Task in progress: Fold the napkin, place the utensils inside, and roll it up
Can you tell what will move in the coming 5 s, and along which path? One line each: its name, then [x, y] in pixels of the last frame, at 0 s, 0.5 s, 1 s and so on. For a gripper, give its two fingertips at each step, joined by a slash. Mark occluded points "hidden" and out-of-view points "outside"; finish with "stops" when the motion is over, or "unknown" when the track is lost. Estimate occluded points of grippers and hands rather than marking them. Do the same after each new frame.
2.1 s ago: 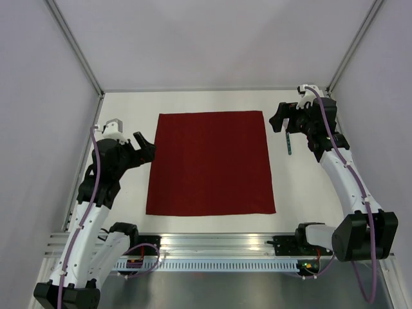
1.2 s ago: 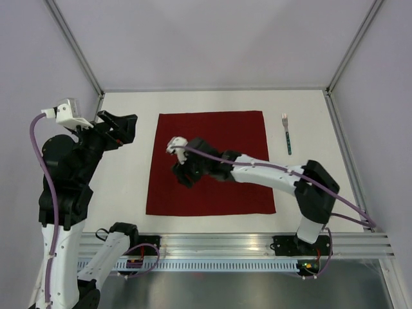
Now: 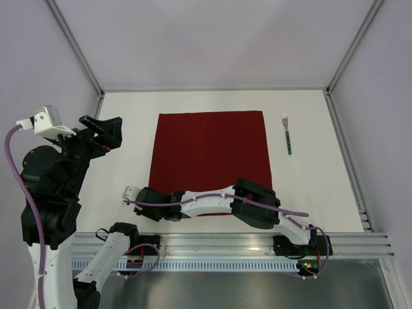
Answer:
dark red napkin: [211, 164] [209, 166] [206, 168] [212, 164] [219, 157] [222, 155] [224, 154] [225, 153] stops
robot's left gripper: [96, 126]/[119, 117] [97, 127]/[119, 118] [96, 127]/[119, 118] [105, 122]/[128, 114] [113, 118]/[135, 110] [115, 117]/[137, 109] [119, 117]/[140, 109] [119, 116]/[140, 109] stops
robot's right gripper: [149, 213]/[151, 208] [143, 209]/[143, 209] [144, 204]/[144, 204] [178, 155]/[178, 155] [215, 136]/[215, 136] [229, 129]/[229, 129] [239, 124]/[239, 124] [246, 122]/[246, 122] [249, 118]/[249, 118] [252, 116]/[252, 116] [254, 114]/[254, 114]

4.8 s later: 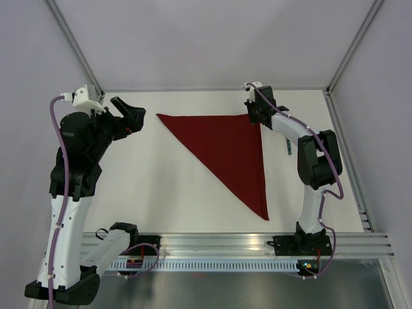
fork with green handle: [287, 134] [287, 134] [287, 134] [287, 134] [287, 134] [287, 134] [287, 136] [272, 137] [235, 141] [213, 150] [206, 156]
robot's left gripper: [122, 116]/[143, 109] [122, 116]/[143, 109] [123, 117]/[144, 110] [124, 119]/[145, 111] [127, 122]/[147, 115] [136, 124]/[156, 119] [139, 126]/[158, 122] [139, 126]/[158, 121] [135, 121]/[155, 116] [132, 125]/[152, 120] [131, 127]/[150, 121]
robot's right gripper: [253, 116]/[253, 116] [255, 112]/[255, 112] [257, 113]/[257, 113] [258, 114]/[258, 114] [261, 107]/[271, 105] [287, 131]/[297, 130] [286, 134]/[288, 134] [283, 131]/[283, 131] [233, 142]/[233, 142] [214, 151]/[214, 151] [208, 156]/[208, 156]

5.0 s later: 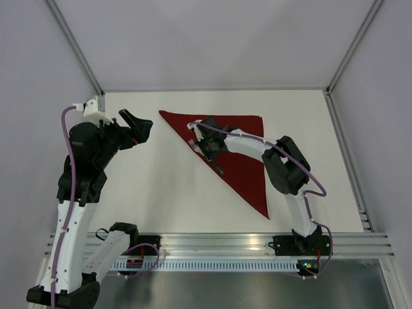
robot's left gripper: [131, 127]/[150, 121] [130, 128]/[150, 122] [131, 128]/[151, 122] [133, 128]/[153, 123] [195, 146]/[214, 153] [240, 182]/[252, 203] [255, 204]/[260, 226] [262, 208]/[266, 224] [265, 207]/[267, 219] [267, 212]/[267, 214] [273, 221]/[273, 221]
robot's right gripper: [208, 157]/[208, 157] [208, 156]/[208, 156] [208, 156]/[208, 156] [204, 156]/[210, 151] [260, 105]/[268, 104] [288, 123]/[296, 124] stops

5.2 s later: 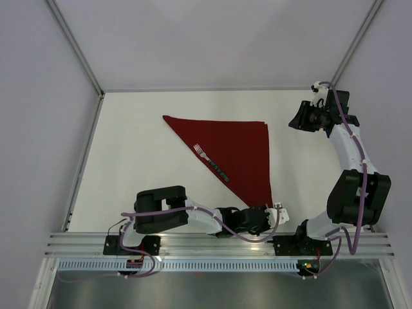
dark red napkin: [233, 156] [230, 150] [227, 145] [225, 144] [225, 144] [225, 144] [225, 144] [225, 144] [225, 144] [225, 144] [220, 143]
robot's left gripper: [274, 220]/[274, 220] [242, 163]/[242, 163] [214, 144]/[214, 144] [205, 142]/[205, 142] [202, 141]/[202, 141] [193, 141]/[200, 139] [165, 124]/[172, 118] [165, 125]/[171, 120] [167, 123]/[169, 120] [168, 124]/[168, 124] [158, 123]/[158, 123]

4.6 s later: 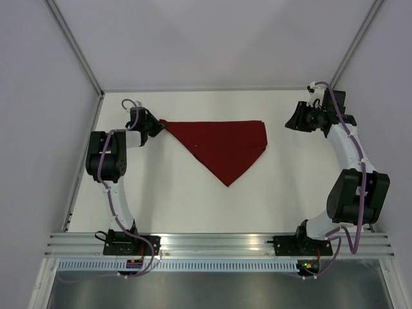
robot's left gripper: [165, 125]/[165, 125] [164, 118]/[164, 118] [207, 139]/[207, 139] [218, 163]/[218, 163] [220, 171]/[220, 171] [222, 172]/[222, 172] [226, 175]/[227, 176] [231, 179]/[232, 180] [233, 163]/[236, 166] [194, 124]/[194, 124] [193, 143]/[193, 143]
robot's right gripper: [287, 125]/[291, 125] [285, 125]/[290, 125] [282, 125]/[287, 125] [281, 125]/[286, 126] [280, 126]/[285, 126] [279, 128]/[283, 128] [276, 129]/[281, 129] [275, 130]/[279, 130] [273, 130]/[278, 130] [259, 156]/[262, 155] [256, 159]/[259, 158]

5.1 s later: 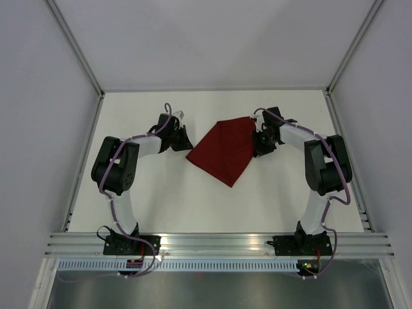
robot's left gripper: [193, 147]/[193, 147] [198, 157]/[198, 157] [201, 164]/[201, 164] [192, 160]/[196, 159] [186, 137]/[194, 137] [176, 133]/[185, 132] [168, 135]/[177, 134] [167, 138]/[177, 137] [171, 141]/[181, 140] [171, 147]/[179, 147] [178, 159]/[184, 160]
robot's right gripper: [255, 156]/[259, 155] [252, 144]/[256, 144] [251, 139]/[254, 138] [264, 134]/[272, 132] [248, 148]/[255, 138] [231, 172]/[233, 159] [223, 180]/[224, 167] [222, 176]/[222, 164] [223, 174]/[222, 168] stops

